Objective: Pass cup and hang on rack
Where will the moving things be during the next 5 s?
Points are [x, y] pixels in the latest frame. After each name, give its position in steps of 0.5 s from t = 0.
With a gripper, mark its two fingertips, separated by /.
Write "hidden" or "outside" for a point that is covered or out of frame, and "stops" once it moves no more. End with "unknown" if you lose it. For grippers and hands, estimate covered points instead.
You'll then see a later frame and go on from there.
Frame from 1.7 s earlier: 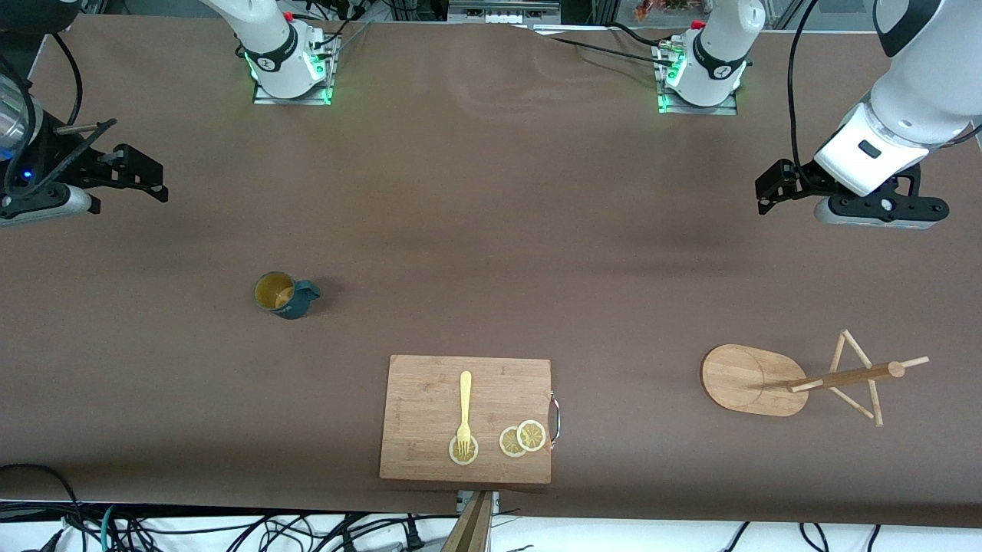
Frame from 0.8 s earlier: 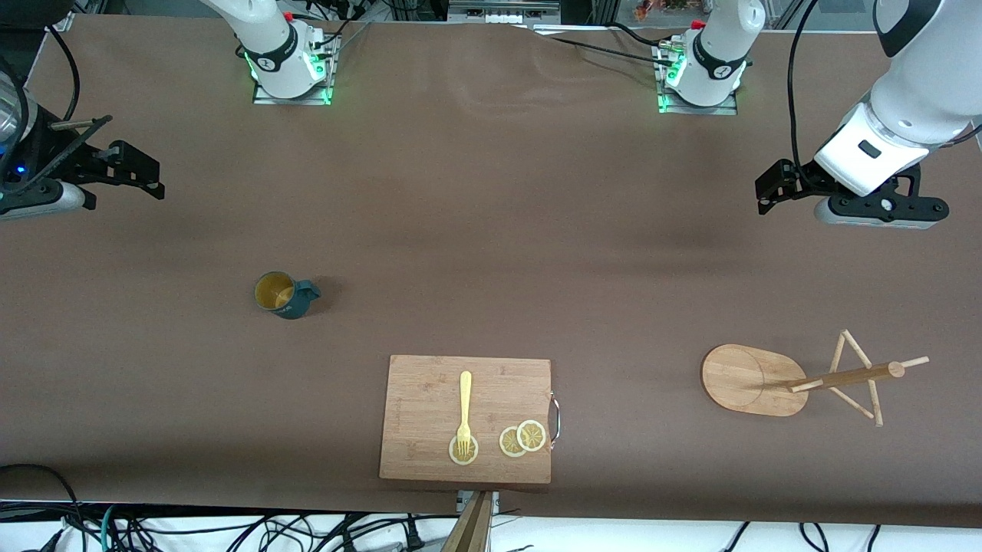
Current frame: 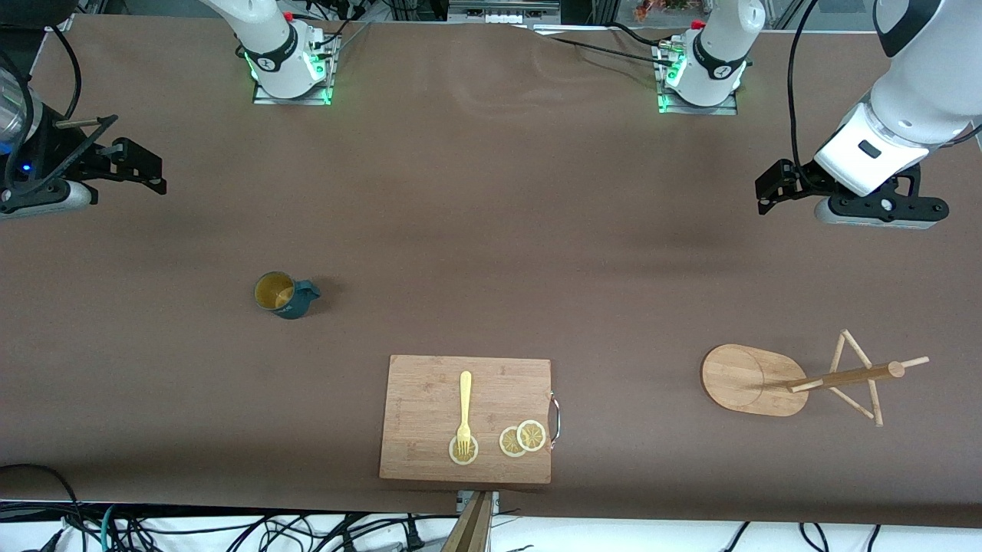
teal cup with yellow interior: [285, 296] [285, 296] [285, 296] [285, 296] [285, 296] [285, 296] [285, 296] [298, 297] [312, 299] [374, 289] [450, 267]
robot's right gripper: [98, 198]/[161, 189] [103, 197]/[165, 188] [139, 238]/[194, 232] [180, 295]/[229, 290] [210, 301]/[252, 297] [223, 296]/[261, 293] [242, 297]/[267, 296] [256, 297]/[262, 296] [275, 299]/[277, 299] [352, 287]/[354, 287] [473, 258]/[474, 258]

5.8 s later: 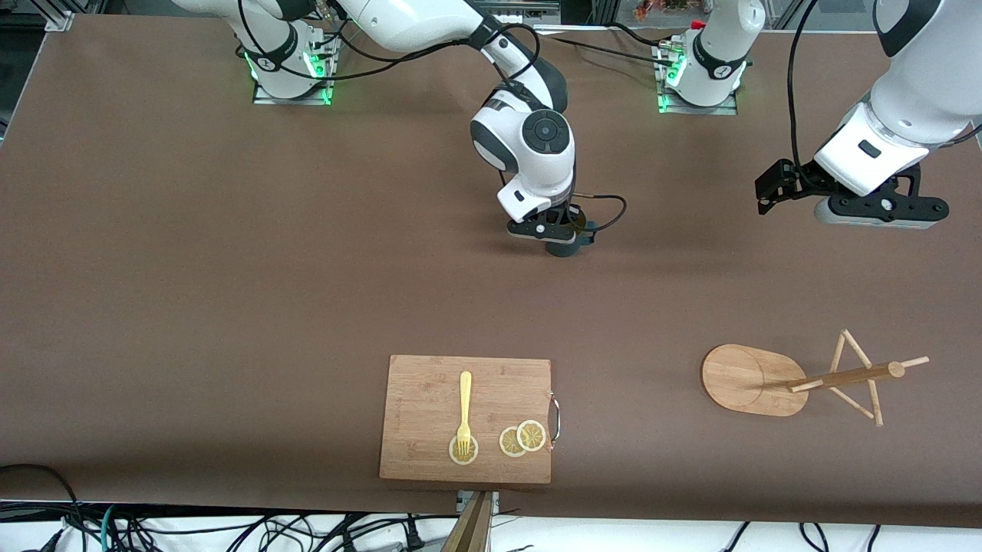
robot's left gripper: [762, 209]/[823, 213] [762, 209]/[823, 213] [759, 204]/[819, 209] [742, 186]/[800, 192] [716, 158]/[765, 183] [685, 168]/[707, 206] [650, 210]/[653, 252] [620, 210]/[618, 253] [597, 211]/[596, 250] [592, 218]/[592, 256] [584, 227]/[583, 247]
robot's right gripper: [546, 225]/[548, 226] [541, 225]/[552, 226] [533, 225]/[559, 229] [462, 232]/[509, 246] [275, 233]/[330, 247] [165, 204]/[219, 211] [139, 204]/[195, 207] [111, 182]/[170, 185] [102, 183]/[162, 186] [93, 186]/[154, 189] [103, 186]/[165, 188]

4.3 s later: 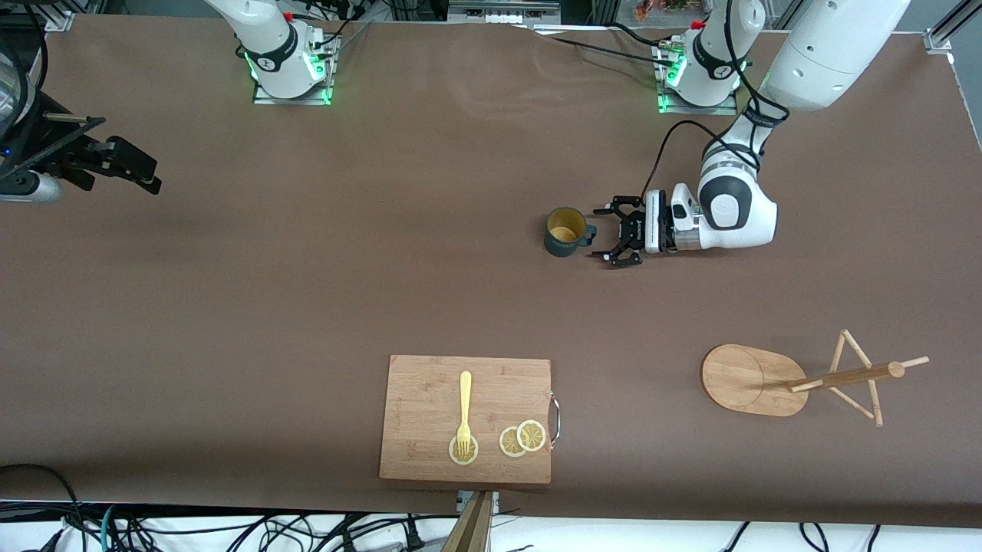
teal cup with yellow interior: [566, 233] [566, 233] [577, 233] [597, 233] [626, 231] [691, 223] [740, 230] [782, 255] [810, 284] [826, 306] [837, 322]
robot's left gripper: [594, 215]/[593, 253] [587, 222]/[587, 253] [581, 230]/[581, 239] [587, 232]/[586, 242] [645, 229]/[644, 239] [708, 219]/[706, 229] [759, 227]/[754, 236] [805, 241]/[798, 247] [831, 273]/[822, 275] [845, 291]/[837, 292] [864, 308]/[854, 309]

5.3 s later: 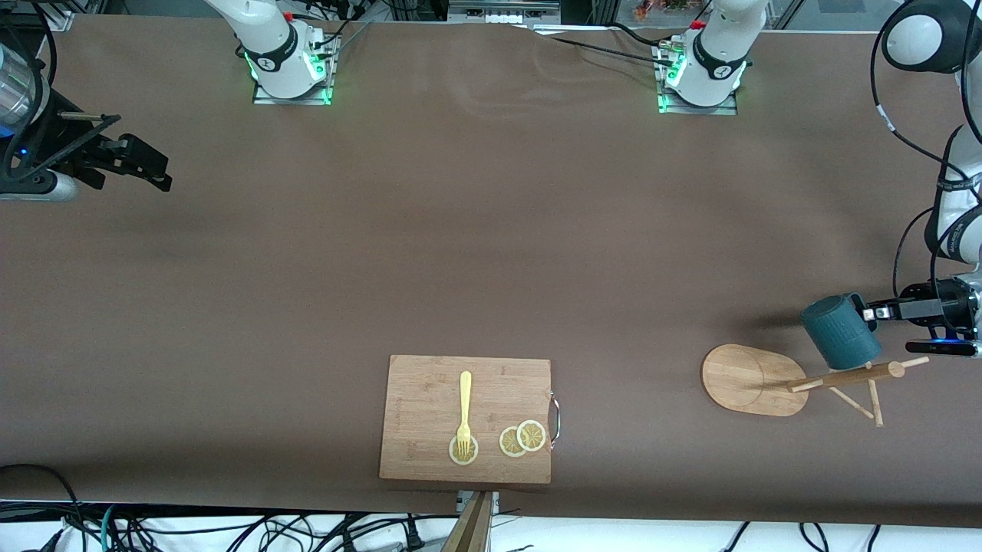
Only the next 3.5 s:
robot's left gripper: [861, 315]/[851, 315] [867, 319]/[857, 320] [899, 317]/[859, 318] [902, 280]/[875, 284] [890, 252]/[899, 261] [846, 231]/[896, 251] [798, 233]/[859, 255] [800, 220]/[862, 234]

